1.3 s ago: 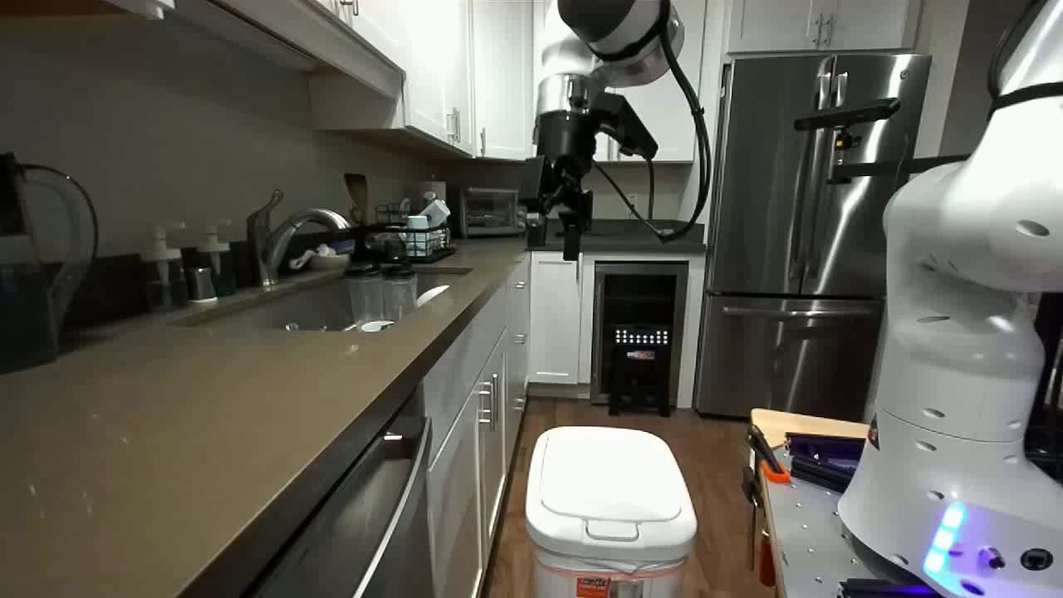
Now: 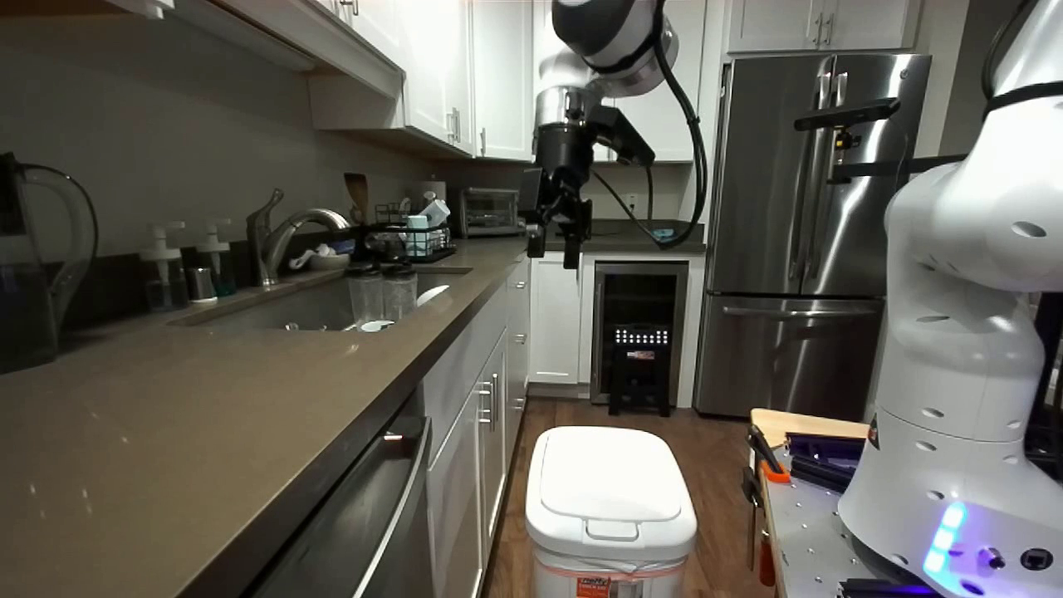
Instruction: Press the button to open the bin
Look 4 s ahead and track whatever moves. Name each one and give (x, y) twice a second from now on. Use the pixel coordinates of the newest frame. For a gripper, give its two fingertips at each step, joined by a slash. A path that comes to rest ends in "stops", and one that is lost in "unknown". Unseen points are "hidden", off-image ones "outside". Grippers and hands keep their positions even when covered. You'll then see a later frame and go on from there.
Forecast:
white bin lid: (610, 472) (610, 472) (610, 472) (610, 472) (610, 472) (610, 472) (610, 472) (606, 415) (605, 384)
black robot gripper: (535, 256)/(571, 267) (523, 332)/(560, 331) (505, 414)/(547, 402) (520, 481)/(569, 469) (543, 506)/(593, 496) (551, 520)/(605, 513) (553, 537)/(608, 532) (551, 545)/(606, 539) (554, 540)/(610, 532)

